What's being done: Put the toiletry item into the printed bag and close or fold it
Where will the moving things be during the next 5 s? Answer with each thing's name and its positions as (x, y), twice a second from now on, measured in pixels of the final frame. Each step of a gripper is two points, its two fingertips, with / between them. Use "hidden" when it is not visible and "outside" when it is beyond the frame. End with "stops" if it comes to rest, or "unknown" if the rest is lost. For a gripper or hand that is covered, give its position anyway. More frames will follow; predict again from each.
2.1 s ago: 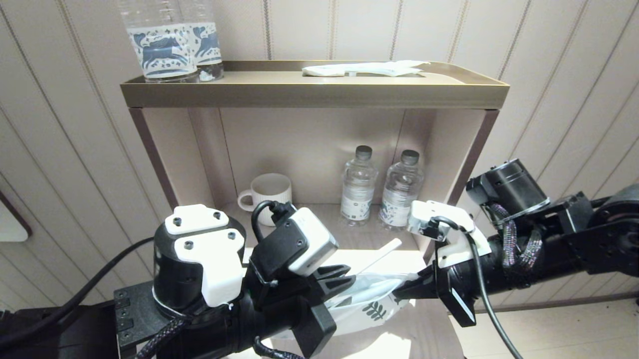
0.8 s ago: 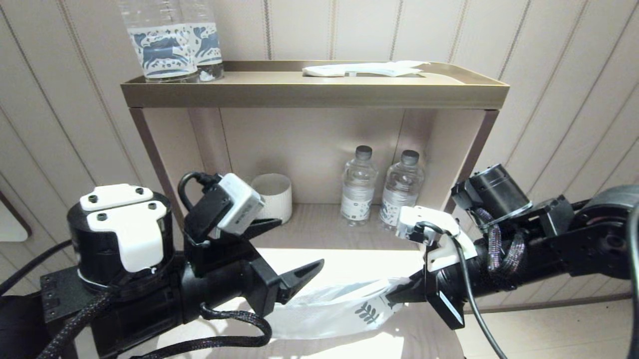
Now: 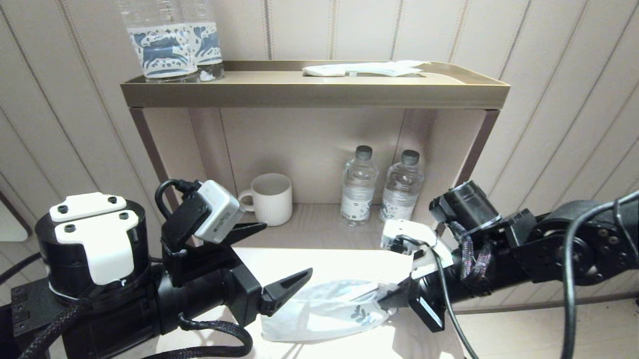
leaf-printed zip bag: (327, 310) (338, 305) (346, 300) (347, 296) (347, 294) (347, 294) hidden hidden hidden (347, 295) (348, 293)
robot's left gripper: (269, 231)/(317, 278) (278, 220)/(330, 269) (287, 194)/(345, 236) (325, 190)/(361, 207) (376, 247)/(377, 248) (410, 257)/(412, 257) (411, 266)/(413, 267) (413, 275)/(415, 276) (414, 270)/(416, 270) (411, 257)/(413, 258) (372, 255)/(374, 255)
robot's right gripper: (380, 305)/(381, 303) (400, 282)/(400, 280) (400, 280)/(400, 278) stops

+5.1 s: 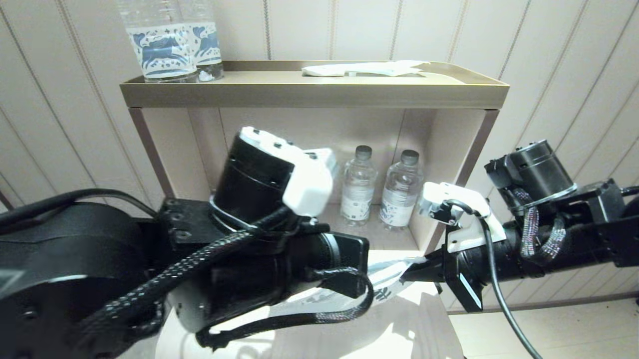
leaf-printed zip bag: (348, 293) (349, 294) (349, 295) (347, 296) (341, 292) (341, 293) (341, 297) (339, 293) (339, 292) (341, 288) (346, 277)
robot's left gripper: (360, 252)/(367, 254) (299, 277)/(335, 338) (296, 305)/outside (301, 270)/(317, 343) (309, 294)/(310, 299) (309, 300)/(309, 302) (308, 300)/(309, 303) (304, 291)/(304, 294) (292, 286)/(293, 288) (296, 269)/(297, 271) (297, 263)/(298, 264)
robot's right gripper: (400, 277)/(401, 275) (400, 277)/(401, 275) (400, 279)/(400, 276) (398, 281)/(399, 279) (397, 282)/(398, 280) (397, 286)/(398, 283) (394, 291)/(402, 259) (394, 292)/(405, 249) (402, 286)/(403, 243) (384, 289)/(380, 245) (383, 292)/(380, 242)

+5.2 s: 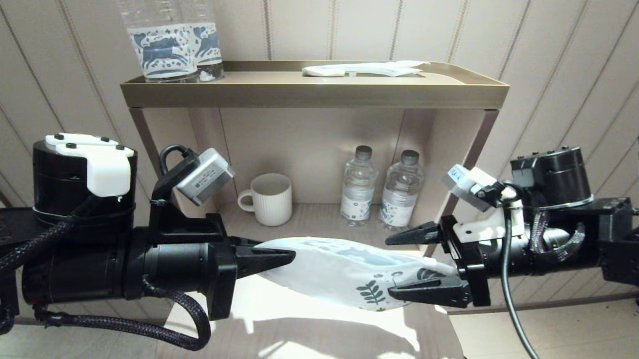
leaf-printed zip bag: (347, 272) (329, 266) (325, 283) (326, 271) (327, 267) (327, 261) (328, 258) (330, 258) (333, 260) stops
robot's left gripper: (296, 258)/(297, 260) (282, 275)/(283, 276) (270, 288)/(271, 289) (275, 284)/(276, 285) (277, 285)/(277, 286) (277, 275)/(278, 277) (276, 274)/(277, 275) (278, 276)/(279, 277) (282, 291)/(283, 292) (285, 297)/(286, 299) (283, 290)/(284, 292)
robot's right gripper: (389, 295)/(386, 242) (392, 295)/(389, 240) (378, 285)/(377, 234) (365, 289)/(363, 234) (364, 261)/(364, 211) (365, 268)/(366, 219) (363, 259)/(364, 214) (362, 248)/(365, 212) (361, 230)/(362, 228) (363, 235)/(363, 233) (368, 241)/(368, 239)

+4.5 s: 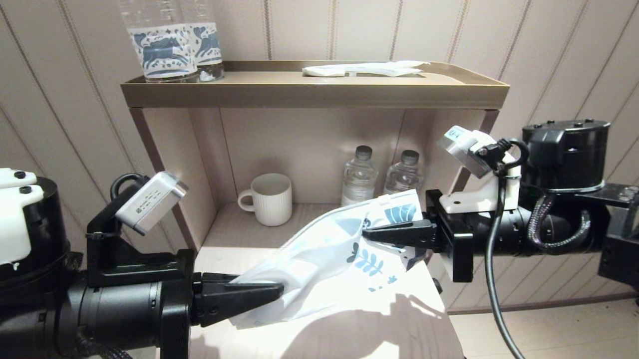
robot's left gripper: (286, 295)/(287, 297) (283, 290)/(284, 292) (273, 264)/(295, 303) (310, 211)/(354, 260) (374, 201)/(438, 271) (389, 213)/(449, 288) (386, 209)/(447, 283) (389, 205)/(450, 277) (396, 218)/(425, 252) (410, 234)/(412, 237) (398, 250)/(401, 253)
robot's right gripper: (363, 235)/(363, 234) (368, 241)/(368, 239) (367, 241)/(367, 239) (366, 242)/(366, 240) (367, 242)/(367, 240) (366, 243)/(366, 241) stops

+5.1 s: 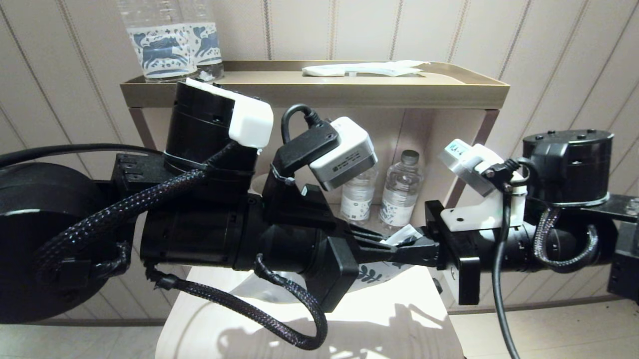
leaf-printed zip bag: (332, 271) (332, 276) (332, 280) (334, 285) (338, 286) (339, 285) (339, 290) (340, 289) (341, 288) (351, 289) (364, 289)
robot's left gripper: (391, 253)/(393, 257) (384, 251)/(386, 254) (402, 236)/(404, 239) (410, 245)/(413, 248) (410, 252)/(412, 255) (414, 258)/(416, 261) (416, 262)/(418, 265) (417, 260)/(419, 263) (420, 267)/(423, 270) (406, 281)/(409, 285) (386, 283)/(388, 287)
robot's right gripper: (367, 248)/(367, 246) (369, 249)/(369, 247) (371, 267)/(370, 264) (372, 270)/(372, 268) (373, 285)/(371, 256) (370, 293)/(366, 240) (371, 303)/(362, 239) (366, 287)/(362, 249) (364, 269)/(364, 267) (365, 274)/(365, 272) (369, 280)/(368, 277)

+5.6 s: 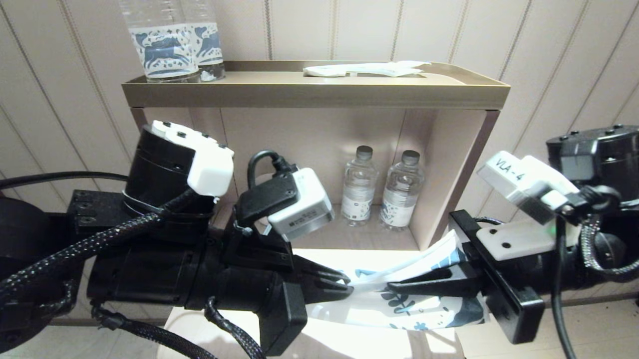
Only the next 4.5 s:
leaf-printed zip bag: (379, 290) (389, 294) (395, 298) (400, 301) (403, 304) (401, 304) (395, 303) (380, 286) (370, 271) (368, 264)
robot's left gripper: (350, 287)/(351, 290) (341, 279)/(342, 282) (319, 269)/(321, 273) (302, 261)/(304, 264) (283, 256)/(284, 259) (280, 253)/(282, 255) (276, 240)/(293, 283) (225, 214)/(250, 272) (208, 219)/(239, 278) (190, 233)/(224, 296)
robot's right gripper: (387, 291)/(387, 287) (396, 298)/(395, 295) (401, 299)/(400, 295) (417, 305)/(415, 300) (423, 306)/(421, 301) (422, 306)/(420, 301) (411, 303)/(410, 298) (388, 281)/(388, 278) (380, 262)/(380, 260) (372, 265)/(372, 245)

